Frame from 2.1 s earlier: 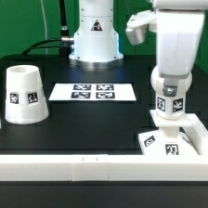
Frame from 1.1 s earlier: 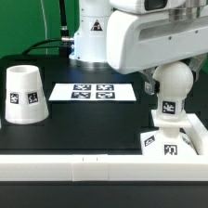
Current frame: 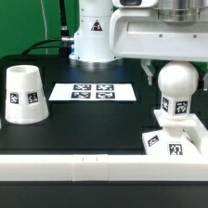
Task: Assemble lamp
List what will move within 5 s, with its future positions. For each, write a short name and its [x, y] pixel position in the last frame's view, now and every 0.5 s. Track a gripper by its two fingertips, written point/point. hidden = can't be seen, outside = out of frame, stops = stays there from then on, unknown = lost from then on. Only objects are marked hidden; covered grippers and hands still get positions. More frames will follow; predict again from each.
gripper: [159, 85]/[198, 88] [163, 84]/[198, 90] [172, 83]/[194, 90] [171, 82]/[195, 91] [162, 81]/[202, 86] [153, 83]/[200, 82] [156, 84]/[201, 77] [162, 86]/[197, 75] [177, 88]/[192, 75] [188, 89]/[183, 77] [186, 96]/[170, 82]

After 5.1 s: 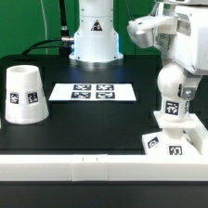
white round lamp bulb: [177, 91] [177, 92] [178, 93] [178, 92] [177, 92] [173, 91] [170, 91] [168, 90] stops
white square lamp base: [173, 140] [173, 141] [174, 142] [174, 141] [172, 140] [166, 139] [164, 139] stops
gripper: [185, 96]/[170, 82] [182, 95]/[171, 83] [174, 96]/[180, 84] [169, 95]/[187, 85] [161, 92]/[193, 86] [154, 91]/[193, 88] [147, 89]/[194, 87] [139, 63]/[184, 60] [74, 63]/[117, 60] [75, 64]/[117, 61] [46, 54]/[84, 49]

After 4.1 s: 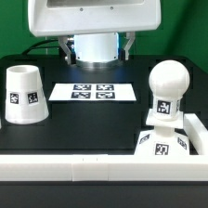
white conical lamp shade: [26, 95] [26, 95] [26, 95] [26, 95] [26, 95] [28, 95] [29, 92] [39, 91] [68, 76] [101, 58] [115, 46]
gripper: [74, 63]/[116, 60] [74, 64]/[116, 60] [38, 53]/[76, 48] [33, 54]/[71, 49] [30, 67]/[64, 62] [29, 73]/[59, 69] [40, 73]/[47, 72] [46, 73]/[49, 73] [89, 53]/[91, 53] [119, 33]/[121, 32] [124, 27]/[127, 26]

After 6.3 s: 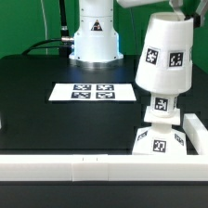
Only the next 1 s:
white conical lamp shade: [167, 55] [161, 75] [163, 92]
gripper: [188, 28]/[191, 27] [182, 49]/[185, 49] [173, 51]/[189, 48]

